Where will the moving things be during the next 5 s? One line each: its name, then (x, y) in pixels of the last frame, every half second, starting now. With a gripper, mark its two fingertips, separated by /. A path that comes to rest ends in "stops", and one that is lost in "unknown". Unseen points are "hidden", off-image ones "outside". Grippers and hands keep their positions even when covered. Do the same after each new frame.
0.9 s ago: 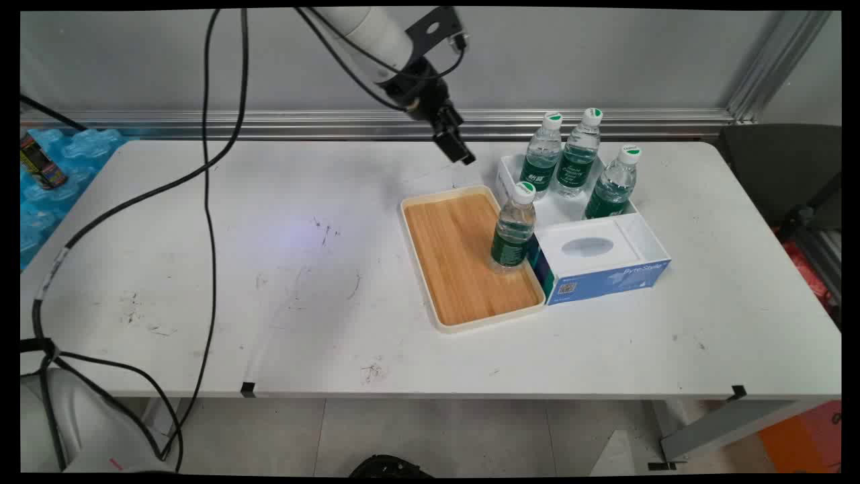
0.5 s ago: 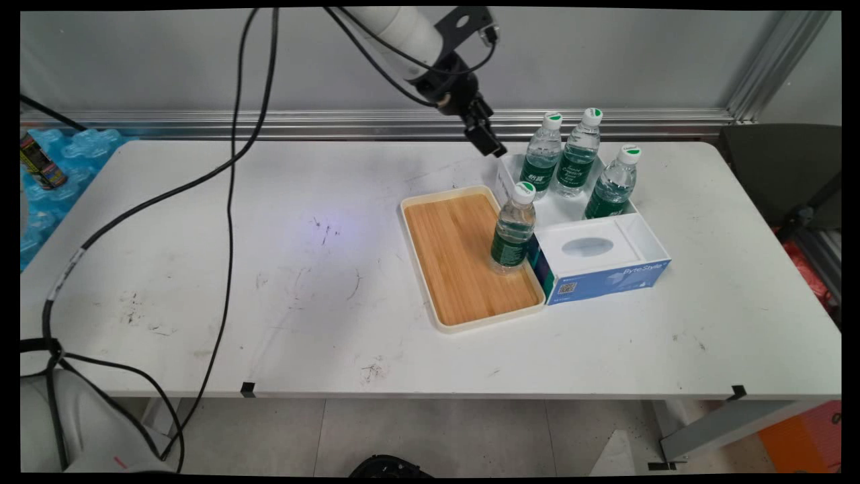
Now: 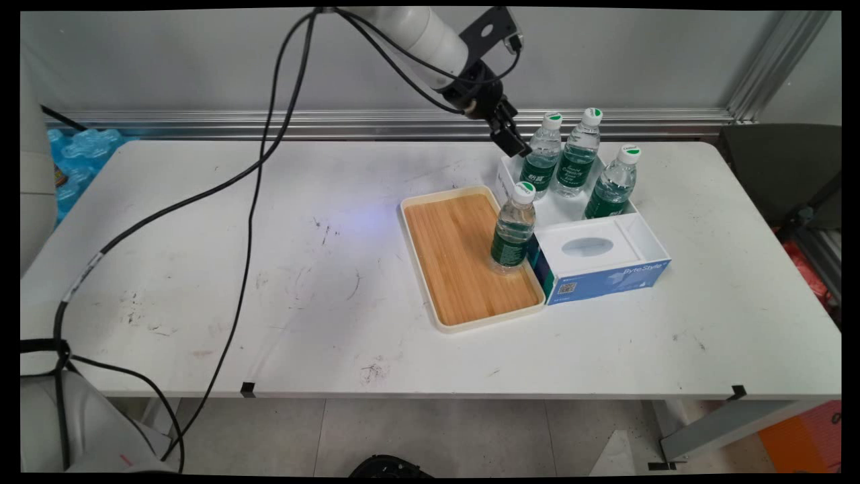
clear water bottle with green label: (542, 157) (542, 157) (542, 157) (542, 157) (543, 154) (543, 149) (541, 138) (519, 138) (497, 138) (480, 154) (470, 188)
black robot gripper: (527, 153)/(516, 134) (535, 156)/(524, 138) (543, 160)/(532, 141) (547, 161)/(536, 142) (547, 158)/(540, 144) (549, 152)/(541, 139) (546, 141)/(539, 127) (524, 141)/(519, 127) (501, 141)/(499, 126) (484, 157)/(484, 140) (474, 191)/(475, 172)

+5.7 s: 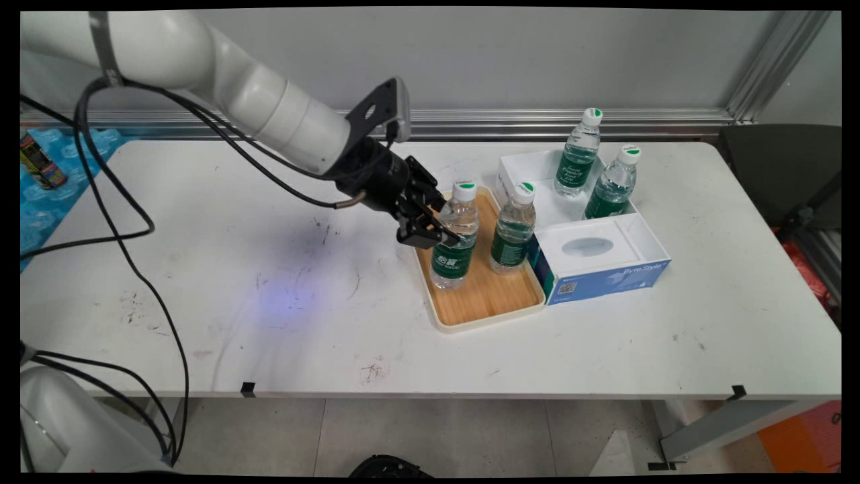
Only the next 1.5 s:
clear water bottle with green label: (456, 238) (468, 244) (475, 246) (476, 249)
black robot gripper: (460, 241)/(462, 219) (471, 246)/(473, 225) (477, 251)/(480, 228) (478, 254)/(481, 231)

